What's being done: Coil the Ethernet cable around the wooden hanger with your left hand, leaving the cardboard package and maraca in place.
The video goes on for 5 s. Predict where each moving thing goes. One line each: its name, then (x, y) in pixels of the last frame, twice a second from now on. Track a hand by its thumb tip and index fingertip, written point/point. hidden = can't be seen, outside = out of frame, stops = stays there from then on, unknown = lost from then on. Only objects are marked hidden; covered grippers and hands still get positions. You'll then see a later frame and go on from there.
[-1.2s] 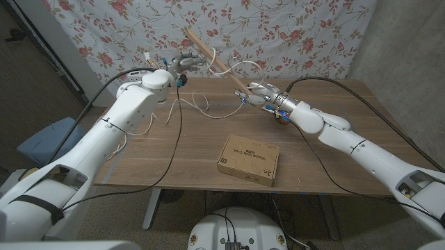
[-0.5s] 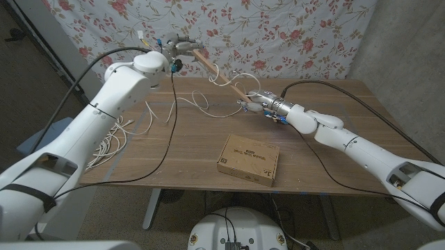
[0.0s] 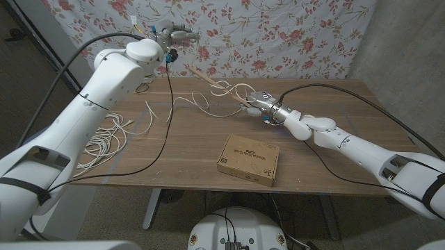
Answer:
wooden hanger: (220, 87) (214, 94) (210, 101) (214, 94) (224, 82) (234, 74) (242, 70) (244, 66) (244, 63) stops
white Ethernet cable: (215, 94) (213, 95) (210, 95) (212, 92) (217, 87) (221, 83) (226, 83) (227, 82) (227, 81) (227, 82) (227, 85)
left robot hand: (195, 41)/(200, 36) (201, 37)/(206, 33) (211, 37)/(216, 31) (222, 34)/(227, 29) (230, 36)/(236, 30) (237, 41)/(242, 35) (241, 51)/(246, 46) (244, 59)/(247, 43) (247, 67)/(247, 36) (248, 69)/(242, 28) (247, 64)/(229, 21)
right robot hand: (241, 107)/(245, 101) (237, 110)/(240, 103) (233, 114)/(236, 106) (234, 109)/(238, 102) (236, 101)/(244, 93) (241, 94)/(249, 87) (246, 87)/(254, 81) (248, 84)/(256, 78) (248, 82)/(258, 76) stops

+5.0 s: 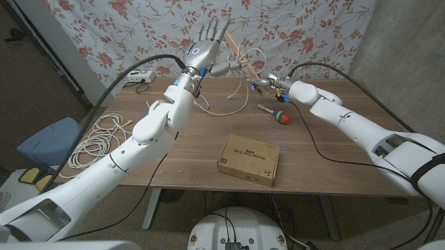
wooden hanger: (244, 62) (241, 61) (242, 62) (242, 64) (239, 72) (238, 81) (235, 89) (233, 96) (238, 102) (241, 110) (241, 110)
white Ethernet cable: (227, 85) (226, 87) (227, 89) (227, 91) (226, 95) (223, 98) (221, 101) (218, 105) (216, 111) stops
left robot hand: (247, 64)/(229, 21) (245, 58)/(220, 2) (237, 61)/(208, 8) (224, 63)/(195, 18) (216, 63)/(190, 25) (215, 62)/(190, 26) (213, 61)/(189, 26) (211, 61)/(187, 26) (210, 60)/(186, 26) (208, 61)/(184, 27) (204, 61)/(181, 31)
right robot hand: (248, 81)/(258, 75) (247, 81)/(257, 75) (247, 83)/(258, 76) (249, 86)/(259, 80) (251, 91)/(260, 84) (254, 95)/(258, 87) (255, 96)/(257, 87) (257, 98)/(257, 87) (256, 100)/(255, 86) (254, 96)/(254, 83) (253, 84)/(254, 77)

